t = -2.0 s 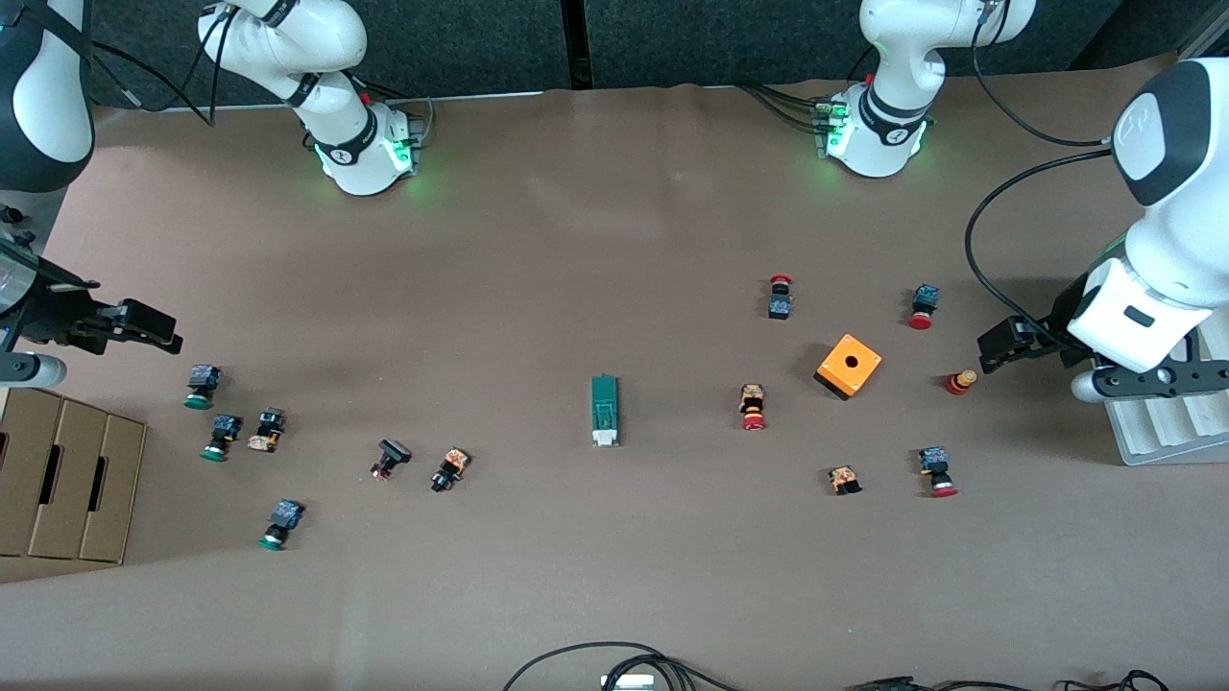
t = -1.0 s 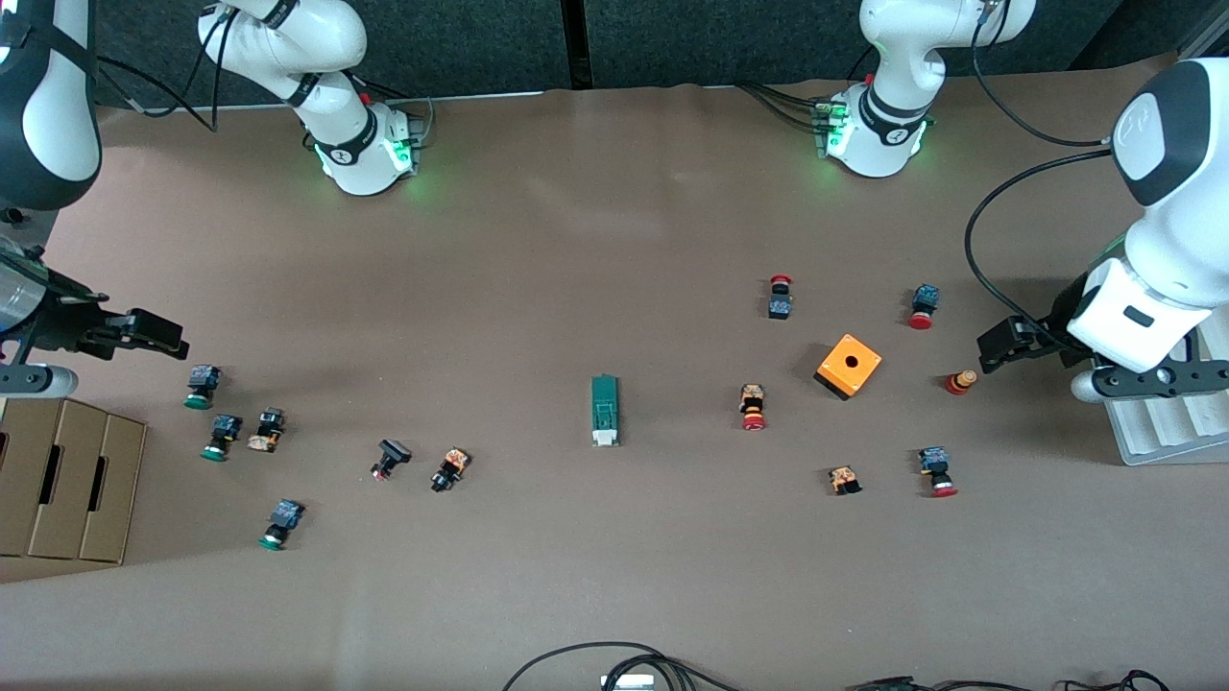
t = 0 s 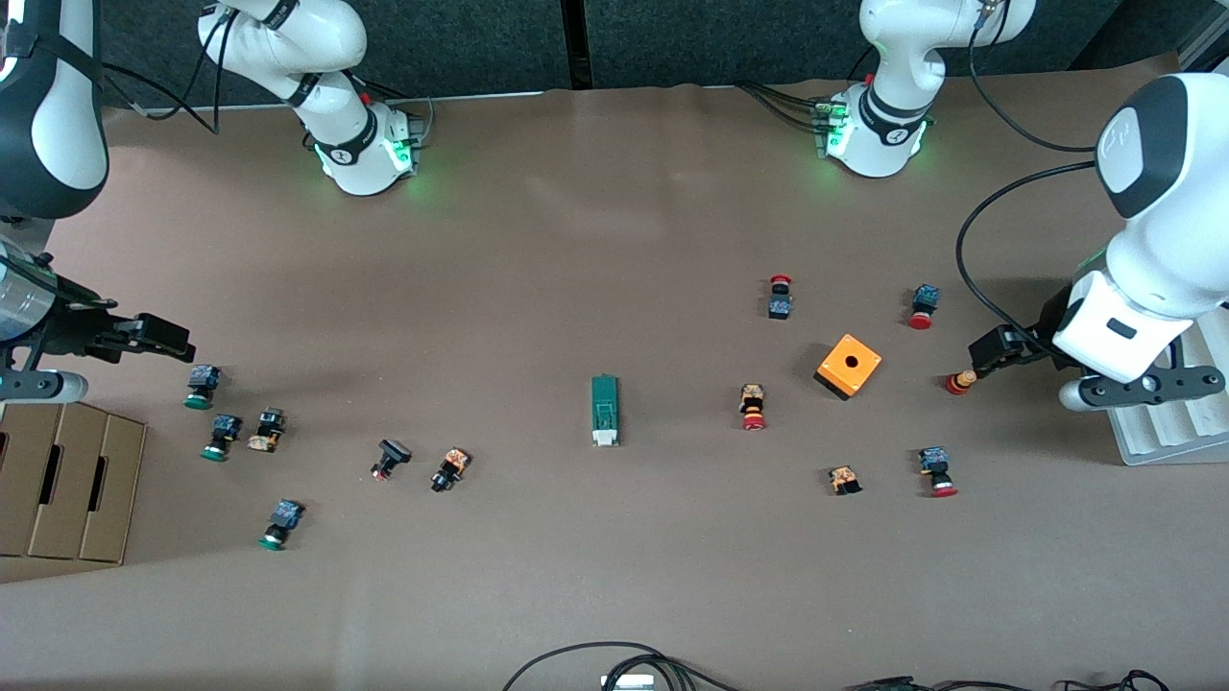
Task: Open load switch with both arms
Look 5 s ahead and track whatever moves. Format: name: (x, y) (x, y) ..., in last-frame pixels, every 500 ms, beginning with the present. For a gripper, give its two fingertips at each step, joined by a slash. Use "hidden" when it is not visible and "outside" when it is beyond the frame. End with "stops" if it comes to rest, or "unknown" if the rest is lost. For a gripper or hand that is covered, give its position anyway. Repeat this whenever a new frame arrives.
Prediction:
robot's left gripper: (980, 373)/(1054, 365) (982, 373)/(1056, 365) (987, 374)/(1061, 365) (987, 374)/(1061, 365) (980, 377)/(1054, 368) (921, 380)/(987, 367) (743, 357)/(809, 342) (650, 373)/(711, 359) (604, 378)/(657, 362) (586, 383)/(637, 372) (577, 388)/(626, 385)
robot's right gripper: (121, 360)/(189, 360) (122, 360)/(189, 360) (125, 359)/(193, 358) (129, 360)/(196, 360) (132, 361)/(198, 361) (132, 361)/(198, 361) (132, 362)/(198, 361) (131, 362)/(197, 361) (160, 370)/(225, 368) (227, 390)/(289, 381) (257, 412)/(316, 388)

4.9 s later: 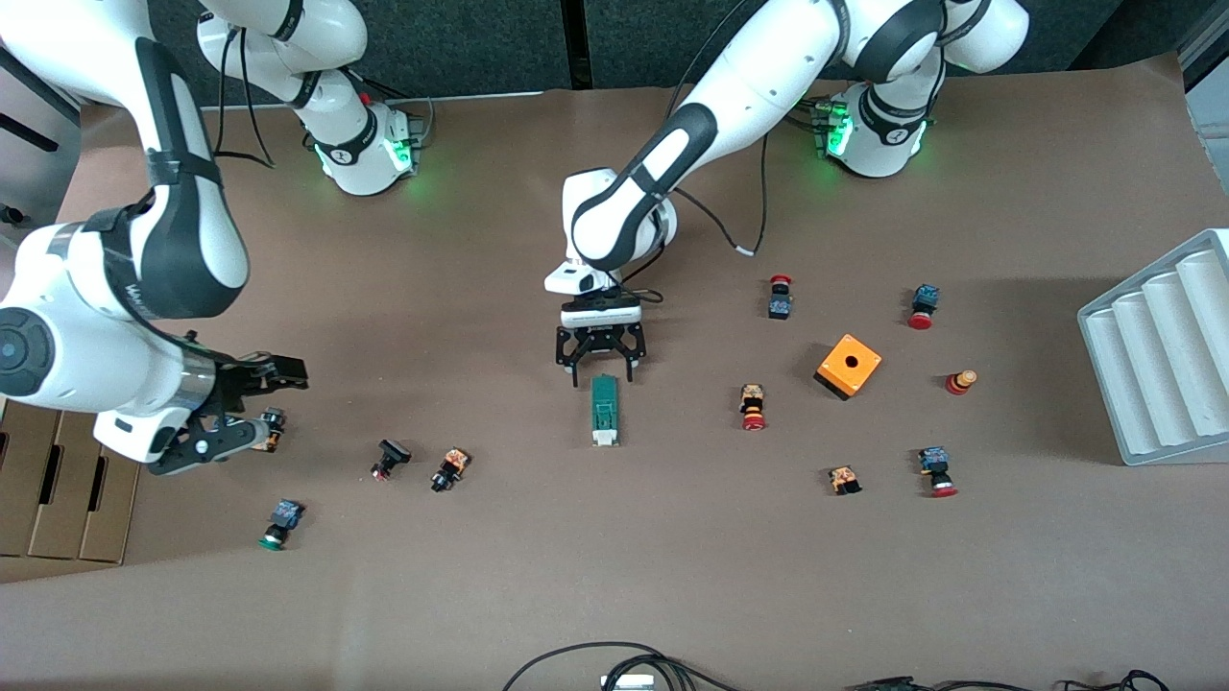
robot's right gripper: (243, 408)/(302, 386) (298, 415)/(356, 384) (345, 453)/(390, 406) (438, 445)/(473, 393) (501, 467)/(517, 412) (541, 465)/(548, 412) (575, 455)/(578, 405) (593, 452)/(594, 404) stops

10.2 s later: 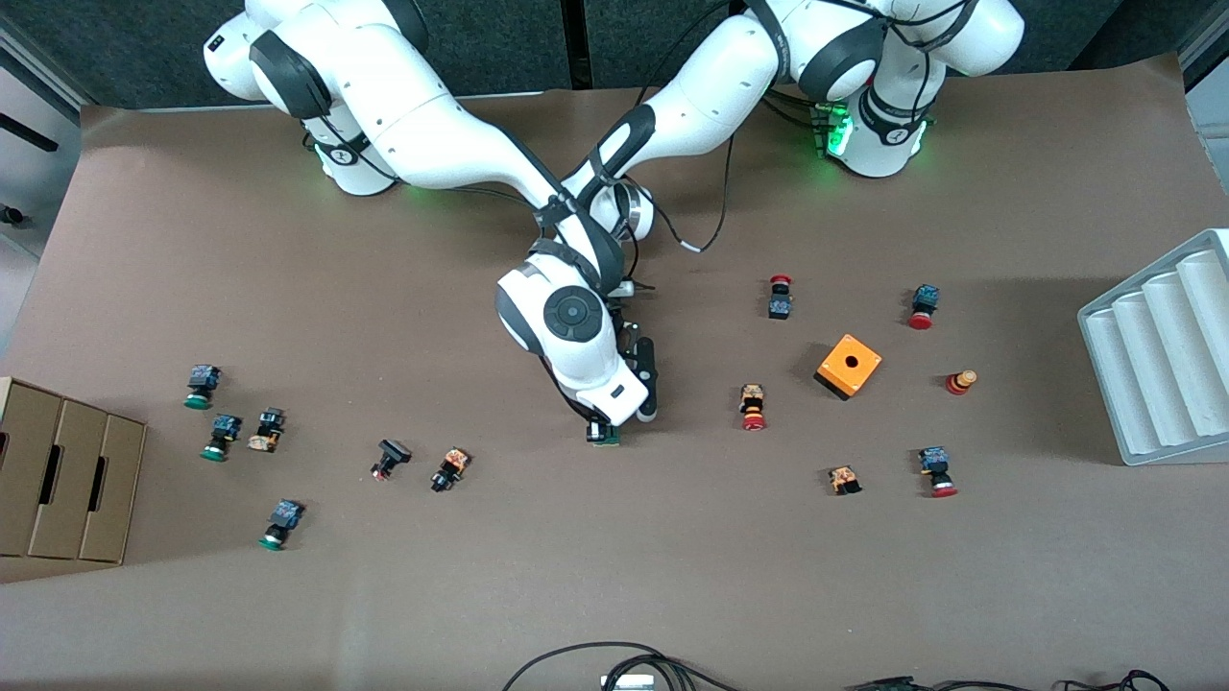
robot's right gripper: (601, 431)/(601, 410) (600, 426)/(600, 405) (600, 424)/(601, 403) (603, 416)/(604, 395) (603, 415)/(603, 394) (603, 414)/(604, 393) (605, 405)/(607, 385) stops

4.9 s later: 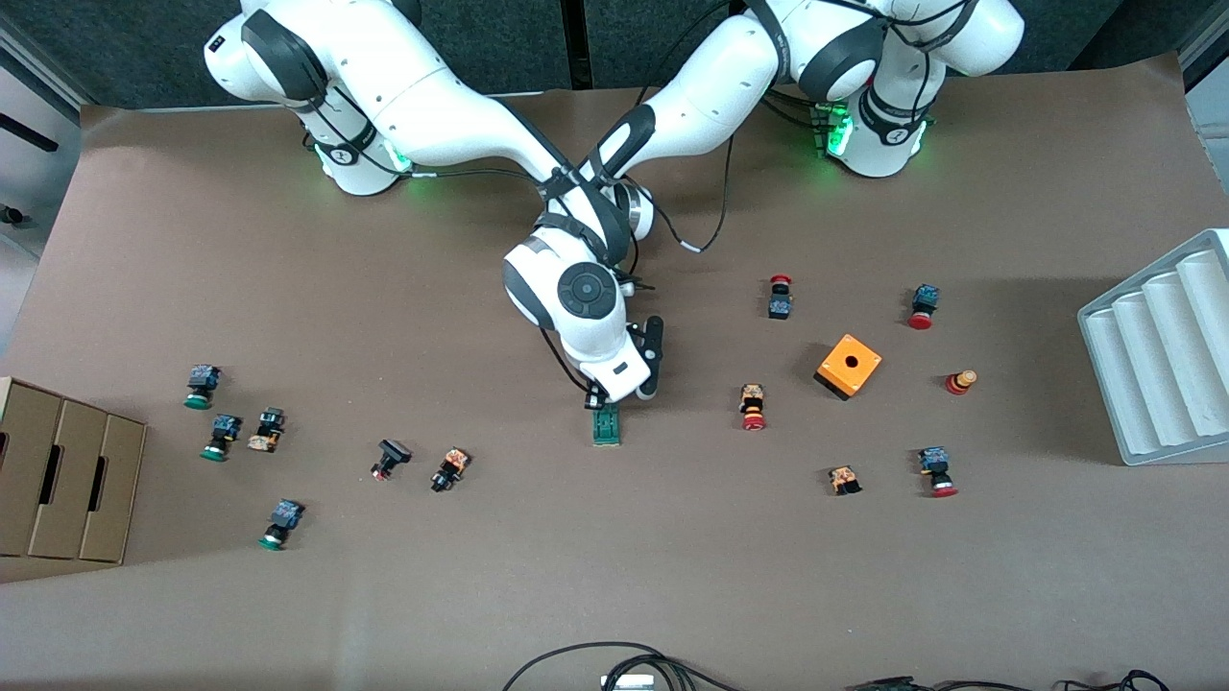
robot's right gripper: (600, 397)/(603, 377) (602, 393)/(606, 374) (603, 393)/(606, 373) (603, 393)/(606, 373) (603, 393)/(606, 374) (605, 398)/(610, 370) (598, 385)/(609, 334) (579, 376)/(606, 324) (432, 389)/(491, 343) (239, 445)/(317, 413) (153, 451)/(231, 436)

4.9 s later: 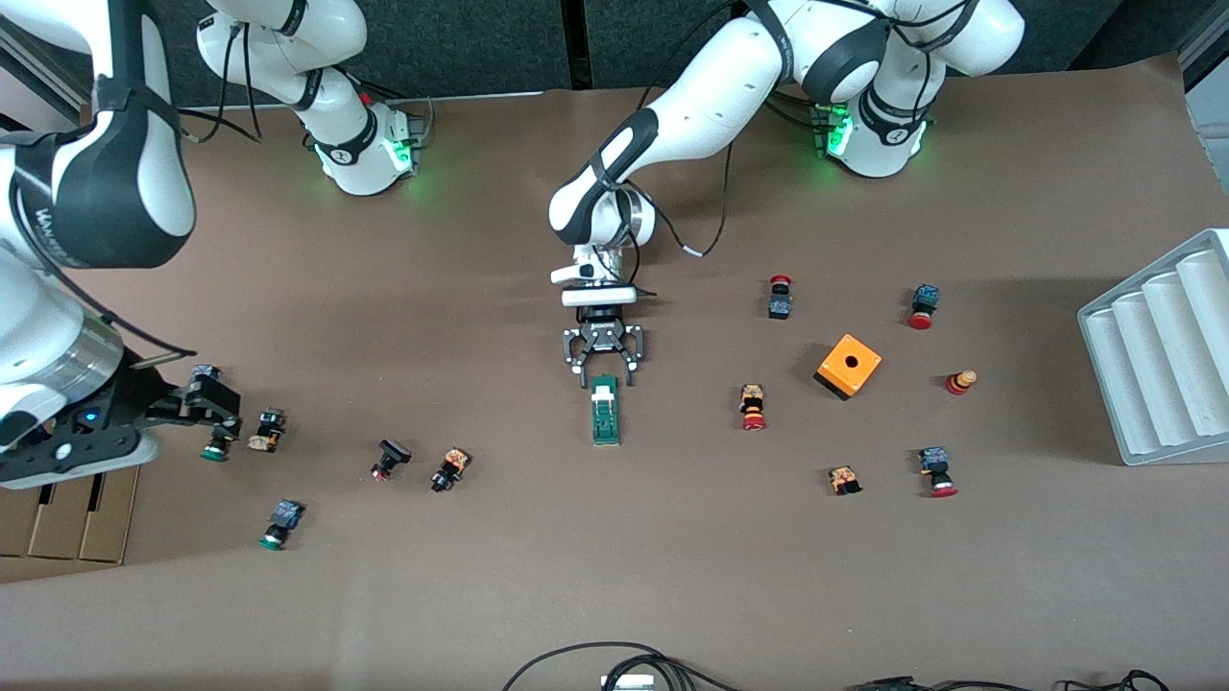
robot's left gripper: (587, 391)/(626, 388) (580, 389)/(629, 384) (582, 380)/(630, 369) (586, 356)/(629, 350) (600, 338)/(638, 344) (645, 321)/(685, 346) (726, 314)/(779, 347) (891, 324)/(969, 344) (965, 343)/(1045, 355) (992, 346)/(1075, 351) (1002, 336)/(1083, 338)
robot's right gripper: (157, 452)/(235, 435) (131, 441)/(204, 434) (130, 434)/(203, 427) (99, 430)/(171, 427) (106, 426)/(176, 423) (104, 425)/(170, 426) (104, 426)/(170, 427) (112, 423)/(180, 422) stops

